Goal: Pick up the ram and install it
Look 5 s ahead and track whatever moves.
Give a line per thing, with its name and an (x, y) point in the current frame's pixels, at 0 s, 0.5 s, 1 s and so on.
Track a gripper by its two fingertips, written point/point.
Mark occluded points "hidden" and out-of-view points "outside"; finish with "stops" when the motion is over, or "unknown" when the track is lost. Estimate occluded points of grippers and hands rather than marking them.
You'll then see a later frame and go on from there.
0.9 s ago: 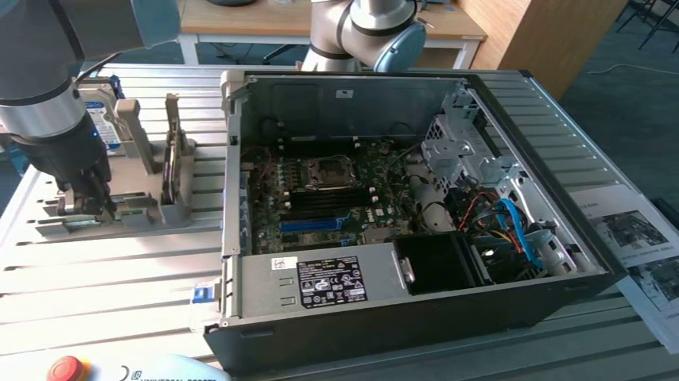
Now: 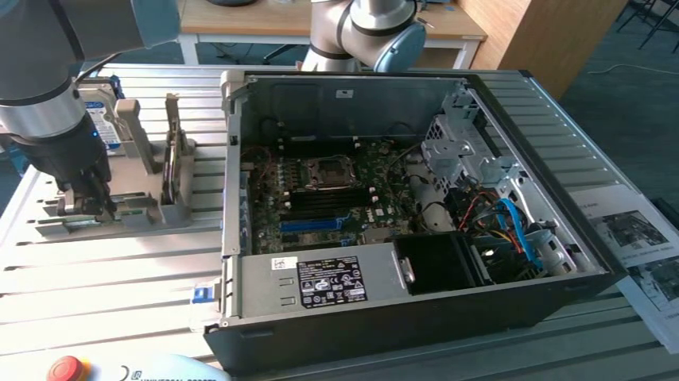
green RAM stick: (88, 218) (88, 218) (88, 218) (88, 218) (88, 218) (87, 215) (84, 211) (82, 207) (78, 201) (71, 193) (64, 185)
gripper: (109, 214)/(107, 220) (109, 214)/(108, 220) (108, 217)/(108, 218) (108, 217)/(108, 218) (108, 217)/(108, 217) (107, 215)/(107, 216) (105, 211)/(105, 212) (102, 206)/(101, 207) (97, 199)/(97, 200) (91, 191)/(91, 192) (86, 182)/(85, 183)

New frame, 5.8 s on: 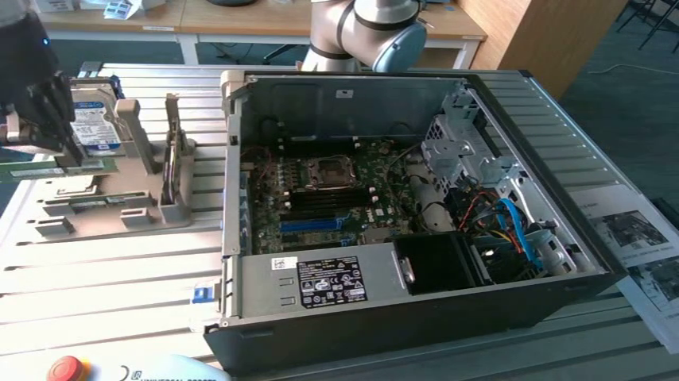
green RAM stick: (52, 168) (44, 155) (37, 143) (29, 130) (20, 117) (13, 104) (6, 90) (2, 81) (1, 81) (4, 80) (8, 80)
gripper: (74, 165)/(74, 166) (67, 154)/(66, 155) (58, 141)/(58, 142) (49, 127)/(48, 128) (40, 115)/(40, 116) (31, 101)/(30, 102) (21, 87)/(21, 88) (15, 78)/(15, 79) (15, 78)/(15, 79) (18, 78)/(17, 79) (28, 78)/(28, 79)

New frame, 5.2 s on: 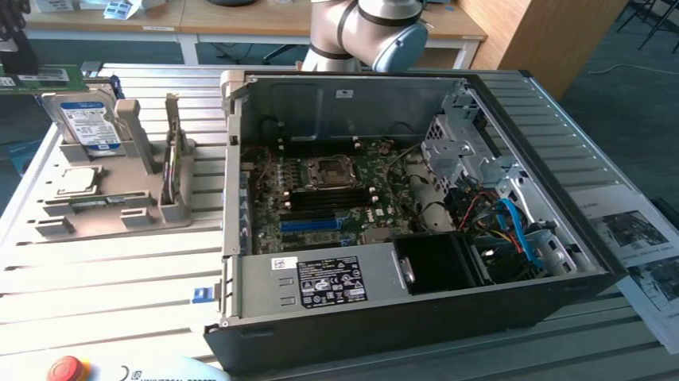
green RAM stick: (10, 80) (19, 80) (29, 79) (38, 78) (48, 78) (57, 77) (67, 77) (76, 77) (87, 77) (99, 76) (110, 75)
gripper: (33, 77)/(32, 78) (44, 77)/(44, 78) (55, 77)/(55, 78) (66, 77)/(65, 78) (76, 76)/(75, 77) (85, 76)/(85, 77) (95, 76)/(94, 77) (105, 75)/(104, 76) (114, 75)/(113, 76) (126, 74)/(126, 75) (138, 74)/(138, 74)

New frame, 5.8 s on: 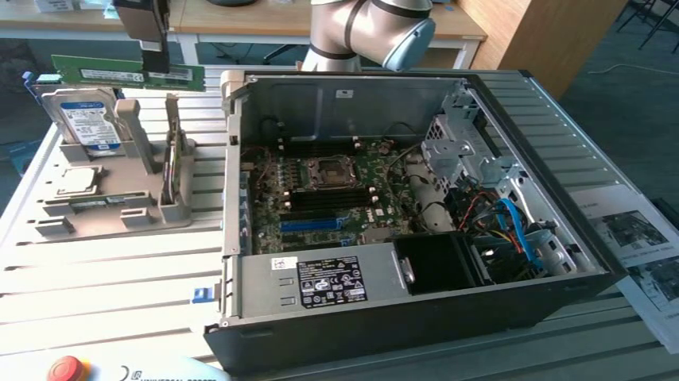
green RAM stick: (129, 73) (140, 73) (150, 73) (160, 73) (167, 73) (172, 74) (177, 75) (182, 77) (183, 77) (186, 77) (193, 77)
gripper: (158, 73)/(157, 74) (170, 72)/(170, 73) (182, 72)/(182, 73) (191, 72)/(191, 73) (191, 72)/(191, 73) (194, 72)/(194, 73) (201, 73)/(201, 74) (205, 74)/(205, 74) (206, 73)/(206, 74) (207, 73)/(207, 74) (214, 73)/(214, 74)

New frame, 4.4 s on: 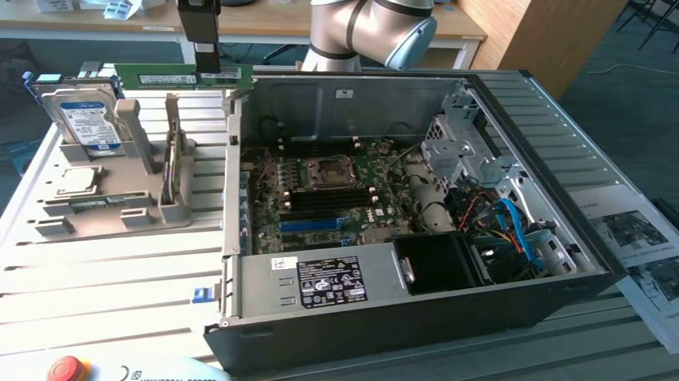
green RAM stick: (185, 77) (192, 77) (204, 77) (223, 77) (243, 77) (264, 78) (284, 78) (304, 78) (317, 79) stops
gripper: (207, 73)/(207, 74) (211, 73)/(211, 74) (226, 73)/(226, 74) (245, 73)/(245, 74) (265, 73)/(265, 74) (285, 73)/(285, 74) (305, 73)/(305, 74) (325, 73)/(326, 74) (337, 73)/(337, 74) stops

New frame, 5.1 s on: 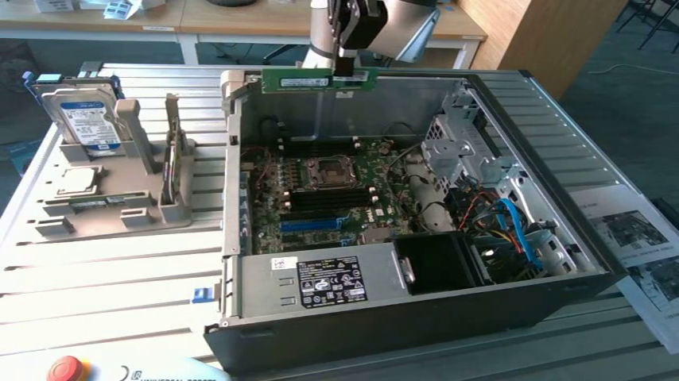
green RAM stick: (319, 80) (320, 81) (321, 81) (321, 84) (321, 87) (321, 90) (320, 93) (320, 99) (319, 105) (319, 111) (318, 116)
gripper: (339, 75)/(339, 76) (341, 76)/(341, 77) (341, 76)/(341, 77) (341, 79)/(341, 79) (341, 79)/(341, 80) (340, 81)/(341, 82) (340, 87)/(340, 88) (339, 94)/(339, 95) (338, 100)/(338, 101) (337, 106)/(337, 107) (336, 112)/(337, 113)

